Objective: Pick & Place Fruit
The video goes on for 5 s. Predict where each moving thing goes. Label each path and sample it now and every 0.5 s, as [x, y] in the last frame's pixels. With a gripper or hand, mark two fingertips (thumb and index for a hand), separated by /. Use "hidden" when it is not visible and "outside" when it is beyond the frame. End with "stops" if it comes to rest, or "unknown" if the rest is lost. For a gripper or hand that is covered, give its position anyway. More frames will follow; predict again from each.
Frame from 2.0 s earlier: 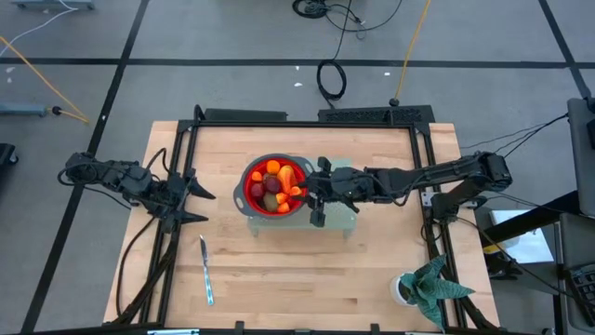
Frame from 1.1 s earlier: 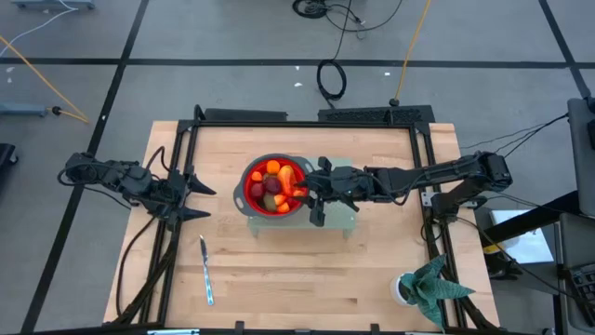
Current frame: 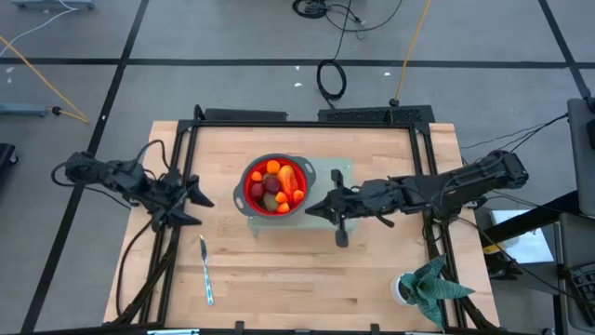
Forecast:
robot's left gripper: [214, 207]/[202, 223] [224, 221]/[214, 236] [229, 212]/[221, 227] [241, 219]/[238, 234] [241, 251]/[245, 261] [211, 281]/[227, 283] [207, 290]/[223, 295] [212, 288]/[227, 293] [200, 288]/[218, 290] [193, 279]/[212, 278] [198, 285]/[217, 284]
robot's right gripper: [305, 210]/[305, 210] [326, 219]/[326, 219] [355, 220]/[355, 220] [383, 210]/[383, 210] [396, 208]/[396, 208] stops

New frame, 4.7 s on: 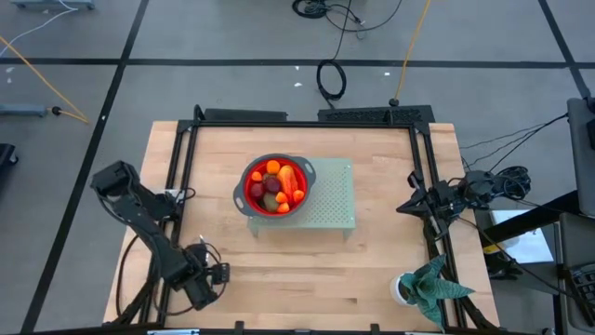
knife with light blue handle: [206, 270] [208, 270] [211, 269] [219, 265] [214, 265] [232, 273] [250, 281] [271, 276] [296, 264] [323, 251] [345, 222]
robot's left gripper: [195, 278]/[214, 277] [199, 285]/[217, 284] [207, 282]/[213, 281] [210, 282]/[211, 282] [208, 280]/[208, 280] [210, 298]/[210, 298] [236, 307]/[236, 307] [265, 290]/[265, 291] [289, 282]/[289, 282] [316, 269]/[317, 270] [339, 240]/[340, 241]
robot's right gripper: [397, 210]/[397, 210] [397, 210]/[397, 210] [397, 210]/[397, 210] [397, 210]/[397, 210] [397, 210]/[397, 210] [397, 210]/[397, 210] [399, 208]/[399, 208] [394, 209]/[394, 209] [381, 215]/[381, 215] [376, 224]/[376, 224] [374, 229]/[374, 229]

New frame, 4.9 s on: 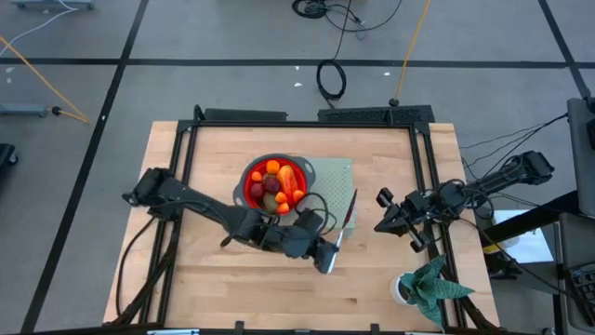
knife with light blue handle: [343, 232] [351, 187] [351, 154] [349, 131] [349, 132] [352, 140] [352, 146] [352, 148] [356, 151] [357, 152] [352, 165]
robot's left gripper: [336, 248]/[337, 249] [349, 204]/[350, 204] [349, 170]/[350, 170] [347, 141]/[348, 141] [348, 142]/[349, 142] [350, 149]/[350, 150] [351, 156]/[351, 157] [350, 157]/[351, 157] [352, 160]/[353, 162] [348, 158]/[355, 166] [330, 149]/[338, 159]
robot's right gripper: [375, 229]/[375, 229] [371, 222]/[369, 218] [362, 202]/[362, 194] [356, 173]/[361, 165] [355, 170]/[362, 160] [346, 174]/[354, 160] [345, 173]/[349, 164] [346, 169]/[347, 167] [345, 171]/[346, 170] [345, 174]/[345, 172] [342, 182]/[342, 181]

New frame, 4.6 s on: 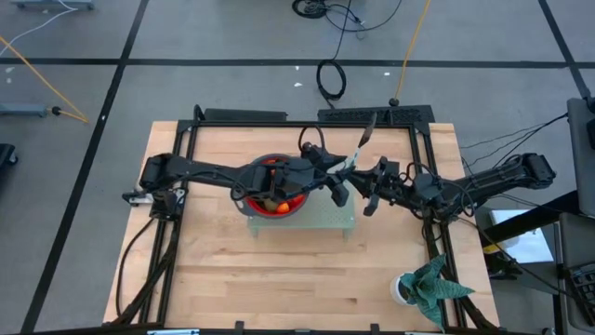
knife with light blue handle: [357, 152] [351, 169] [346, 185] [340, 199] [337, 203] [335, 200] [332, 196] [329, 194] stops
robot's left gripper: [346, 157]/[354, 166] [325, 151]/[333, 161] [311, 165]/[317, 176] [301, 181]/[307, 193] [274, 180]/[278, 193] [244, 189]/[246, 202] [230, 199]/[229, 211] [226, 206]/[223, 219] stops
robot's right gripper: [345, 174]/[345, 172] [341, 188]/[341, 187] [342, 218]/[342, 217] [342, 230]/[342, 230] [335, 233]/[335, 233] [333, 227]/[333, 227] [327, 224]/[327, 224] [327, 220]/[327, 220] stops

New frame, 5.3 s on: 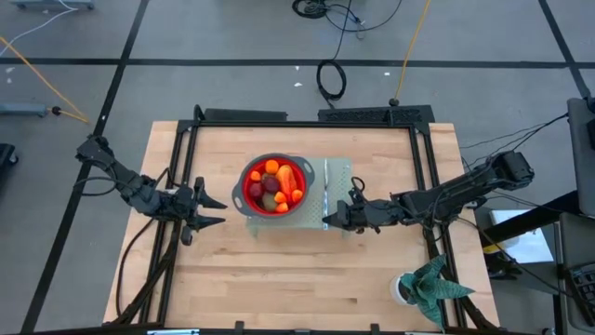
human hand: outside outside outside outside outside [75, 236]/[83, 229] [61, 263]/[70, 255] [43, 297]/[54, 288] [25, 331]/[38, 321] outside outside

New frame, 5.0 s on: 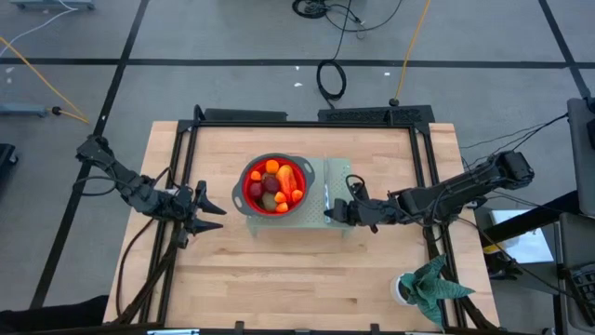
human hand: outside outside outside outside outside outside [2, 310]/[5, 330] [9, 321]/[25, 328] outside outside outside

